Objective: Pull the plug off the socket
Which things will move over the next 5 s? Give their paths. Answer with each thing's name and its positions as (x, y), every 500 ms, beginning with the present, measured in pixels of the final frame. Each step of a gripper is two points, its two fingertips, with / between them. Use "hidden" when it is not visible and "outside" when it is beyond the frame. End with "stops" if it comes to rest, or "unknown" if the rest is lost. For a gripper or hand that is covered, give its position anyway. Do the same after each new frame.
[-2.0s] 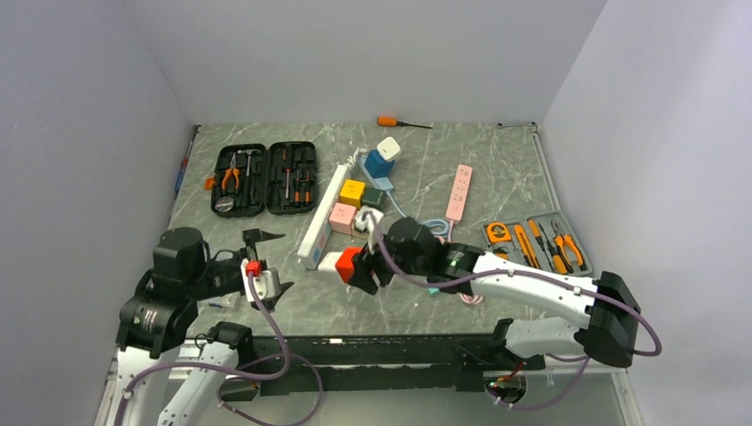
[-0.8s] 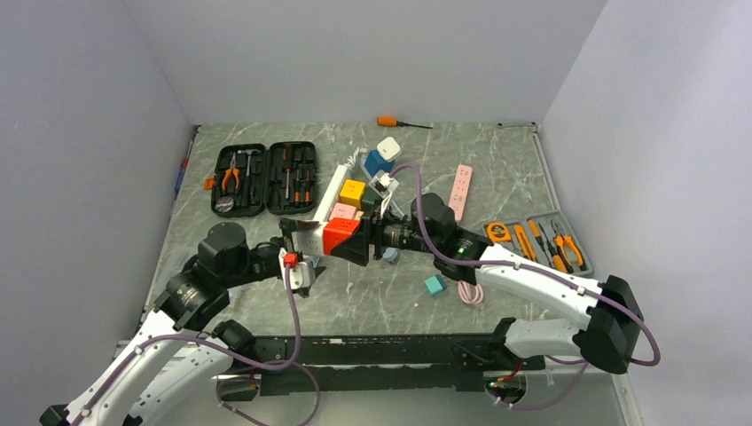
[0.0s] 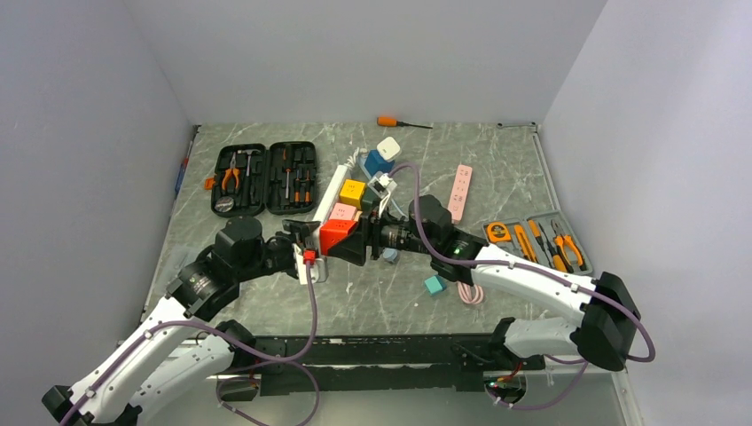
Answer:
red cube socket: (337, 237) (333, 239) (331, 239) (345, 245) (369, 248) hidden hidden hidden (466, 232) stops
white cube adapter: (310, 239) (307, 240) (307, 240) (320, 245) (325, 240) hidden hidden hidden hidden hidden hidden
robot's left gripper: (321, 225)/(325, 252) (316, 229)/(318, 255) (318, 230)/(319, 256) (330, 228)/(330, 253) (332, 227)/(331, 251) (297, 229)/(298, 252) (310, 207)/(313, 232) (362, 221)/(359, 246) (403, 237)/(400, 259) (422, 250)/(419, 270) (426, 262)/(425, 281)
robot's right gripper: (328, 251)/(339, 239) (321, 255)/(332, 243) (317, 259)/(327, 248) (331, 261)/(342, 248) (351, 265)/(363, 252) (380, 256)/(395, 246) (448, 226)/(468, 234) (454, 239)/(472, 248) (450, 231)/(478, 245) (479, 201)/(505, 219) (492, 206)/(517, 227)

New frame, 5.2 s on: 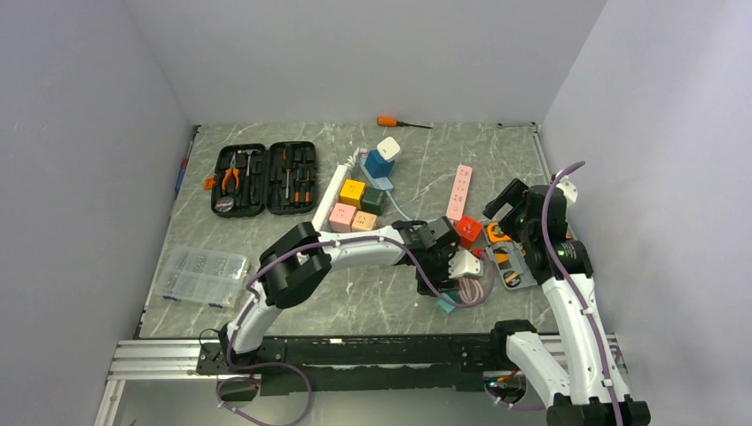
blue cube socket: (378, 162) (378, 162) hidden (378, 162) (378, 163) (368, 175) (366, 180) stops
flat white plug: (389, 148) (389, 148) hidden (389, 148) (387, 149) (372, 157) (368, 162) stops
light blue power strip: (375, 175) (375, 175) (375, 175) (375, 175) (376, 177) (372, 188) (369, 192) stops
long white power strip: (324, 217) (324, 217) (324, 217) (324, 217) (317, 217) (303, 239) (300, 250) (298, 253) stops
yellow cube socket: (353, 193) (353, 193) (353, 193) (353, 193) (349, 194) (338, 223) (335, 233) (334, 236) stops
dark green cube socket: (372, 200) (372, 200) (372, 200) (372, 200) (369, 203) (357, 236) (354, 247) stops
pink cube socket: (342, 217) (342, 217) (342, 217) (342, 217) (336, 219) (319, 247) (315, 257) (314, 260) stops
tan cube socket: (364, 225) (364, 225) (364, 225) (364, 225) (357, 228) (338, 260) (335, 271) (334, 274) stops
robot's left gripper: (436, 276)/(436, 295) (416, 226)/(421, 255) (312, 158)/(334, 180) (303, 198)/(324, 213) (304, 232)/(315, 241) (282, 257)/(290, 267) (262, 282)/(275, 309) (280, 200)/(299, 227) (316, 192)/(337, 203) (329, 188)/(350, 199) (336, 199)/(345, 203)
robot's right gripper: (490, 205)/(518, 227) (485, 196)/(514, 217) (423, 184)/(453, 195) (395, 200)/(422, 204) (395, 203)/(416, 206) (399, 212)/(419, 215) (400, 210)/(420, 212) (393, 189)/(413, 193) (414, 193)/(434, 199) (420, 189)/(437, 195) (422, 186)/(439, 193)

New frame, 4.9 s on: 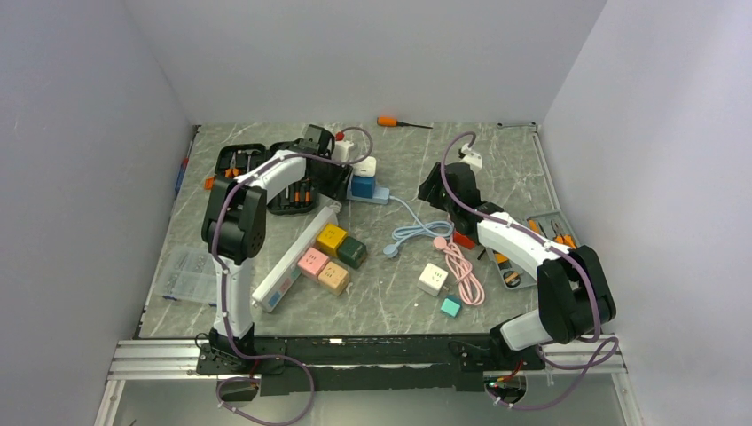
blue cube socket: (363, 185) (364, 186) (371, 185) (373, 193) (375, 204) (375, 209) (375, 209) (375, 209) (373, 211) (366, 218) (362, 223)
flat white plug: (364, 167) (365, 169) (383, 174) (393, 190) (396, 206) (395, 215) (395, 215) (394, 215) (391, 219) (381, 232) (375, 241)
long white power strip: (296, 258) (295, 259) (296, 257) (296, 262) (293, 271) (293, 274) (293, 273) (293, 273) (292, 272) (290, 269) (288, 266)
dark green cube socket: (353, 252) (350, 248) (352, 246) (353, 252) (351, 263) (351, 264) (351, 262) (351, 261) (350, 260) (343, 244) (340, 238)
pink cube socket: (313, 264) (314, 264) (316, 264) (316, 268) (311, 278) (312, 281) (313, 280) (313, 279) (311, 280) (309, 274) (307, 269)
robot's left gripper: (335, 197)/(346, 202) (340, 202)/(343, 203) (345, 193)/(347, 196) (349, 195)/(350, 198) (352, 205)/(352, 208) (352, 208)/(352, 212) (351, 206)/(351, 210) (351, 205)/(350, 209) (350, 206)/(348, 210) (341, 209)/(339, 214) (342, 209)/(340, 214)
robot's right gripper: (422, 187)/(439, 193) (426, 186)/(442, 193) (415, 182)/(428, 186) (416, 171)/(428, 176) (393, 159)/(399, 159) (372, 178)/(372, 172) (370, 187)/(367, 182) (371, 190)/(367, 185) (393, 138)/(415, 128) (397, 162)/(414, 151) (371, 209)/(378, 192)

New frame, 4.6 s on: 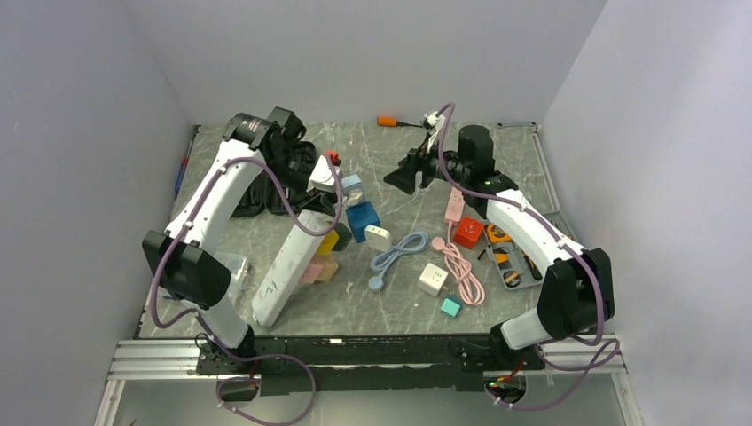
blue cube socket: (363, 220) (362, 225) (364, 229) (365, 232) (366, 233) (368, 227) (368, 225) (367, 224) (365, 224) (375, 212) (396, 193)
flat white plug: (377, 237) (374, 242) (376, 246) (375, 251) (375, 253) (374, 248) (372, 246) (369, 245) (366, 244) (370, 228) (382, 201)
light blue power strip: (355, 200) (356, 204) (359, 206) (361, 208) (364, 208) (368, 202) (368, 200) (367, 200) (367, 200) (381, 192) (407, 178)
long white power strip: (289, 268) (288, 265) (289, 264) (290, 265) (293, 266) (300, 260) (299, 256) (297, 253) (294, 251) (297, 252) (304, 256)
yellow cube socket: (325, 241) (325, 240) (328, 241) (330, 245) (332, 247) (338, 240) (338, 238) (336, 236) (334, 235) (338, 242) (344, 254)
dark green cube socket: (341, 238) (340, 238) (342, 239) (343, 243) (346, 245) (350, 239) (351, 239) (350, 239) (348, 240) (353, 247) (362, 258)
robot's left gripper: (341, 209)/(338, 214) (342, 209)/(340, 215) (345, 212)/(343, 218) (344, 214)/(341, 220) (351, 214)/(349, 221) (360, 200)/(356, 213) (356, 206)/(356, 207) (359, 206)/(357, 213) (358, 204)/(357, 206) (355, 204)/(354, 205) (361, 234)/(360, 236)
robot's right gripper: (385, 177)/(399, 164) (369, 214)/(374, 196) (361, 211)/(364, 194) (357, 212)/(358, 203) (364, 211)/(365, 206) (369, 204)/(372, 198) (371, 203)/(374, 196) (368, 205)/(371, 198) (369, 202)/(374, 196) (369, 197)/(374, 192) (402, 176)/(409, 172)

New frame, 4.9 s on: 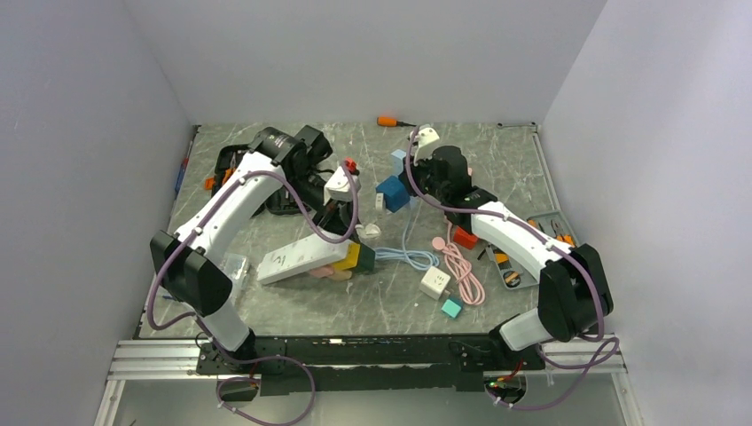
blue cube socket: (394, 193) (411, 193) (404, 198) (405, 199) (407, 201) (402, 202) (392, 204) (383, 207) (378, 209) stops
flat white plug: (380, 201) (399, 202) (394, 212) (395, 214) (396, 216) (390, 215) hidden hidden (357, 229) (351, 228) (349, 227)
light blue power strip: (405, 178) (423, 177) (418, 180) (419, 181) (421, 183) (415, 184) (404, 184) (394, 186) stops
long white power strip: (304, 257) (298, 249) (287, 248) (280, 256) stops
yellow cube socket: (345, 255) (336, 245) (328, 237) (316, 242) stops
dark green cube socket: (363, 259) (353, 248) (343, 238) (334, 257) stops
pink cube socket: (320, 268) (312, 261) (306, 258) (295, 265) stops
tan cube socket: (340, 271) (332, 264) (326, 259) (314, 280) stops
robot's left gripper: (362, 237)/(361, 239) (361, 218)/(360, 219) (358, 207)/(358, 207) (345, 205)/(346, 206) (348, 203)/(361, 218) (339, 158)/(350, 190) (355, 176)/(368, 201) (368, 185)/(386, 208) (367, 192)/(385, 216) (372, 206)/(384, 222) (373, 205)/(384, 220)
robot's right gripper: (402, 175)/(409, 172) (422, 177)/(430, 174) (417, 181)/(423, 178) (418, 183)/(425, 180) (420, 185)/(427, 183) (416, 184)/(423, 182) (399, 187)/(407, 184) (390, 188)/(398, 184) (384, 190)/(392, 186) stops

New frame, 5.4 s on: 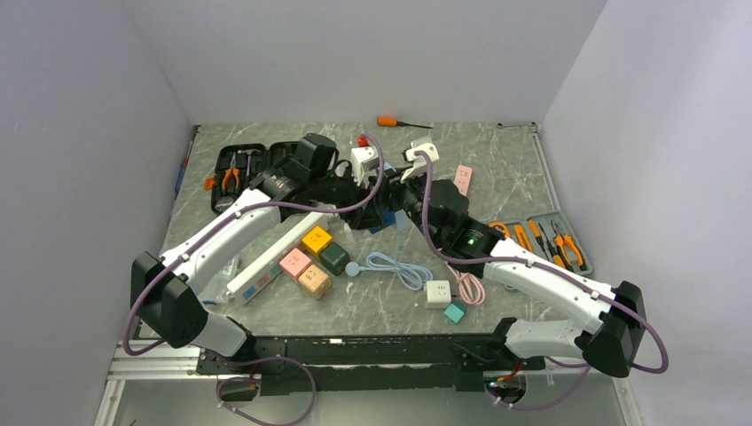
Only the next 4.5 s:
blue cube socket: (380, 213) (376, 212) (376, 212) (376, 212) (378, 206) (374, 203) (369, 203) (362, 205) (359, 218) (354, 228)
light blue power strip: (396, 198) (391, 193) (391, 193) (391, 193) (394, 185) hidden hidden (414, 201) (408, 197) (407, 195)
robot's left gripper: (376, 209)/(385, 224) (372, 207)/(381, 222) (372, 207)/(381, 222) (371, 205)/(380, 221) (373, 199)/(383, 214) (370, 198)/(379, 214) (369, 197)/(375, 216) (361, 197)/(368, 215) (366, 209)/(366, 228) (360, 224)/(355, 245)
robot's right gripper: (370, 177)/(388, 170) (374, 185)/(388, 180) (372, 180)/(384, 176) (376, 179)/(386, 174) (380, 174)/(389, 168) (419, 176)/(428, 173) (413, 178)/(421, 177) (398, 177)/(418, 178) (400, 162)/(425, 155) (365, 235)/(371, 200)

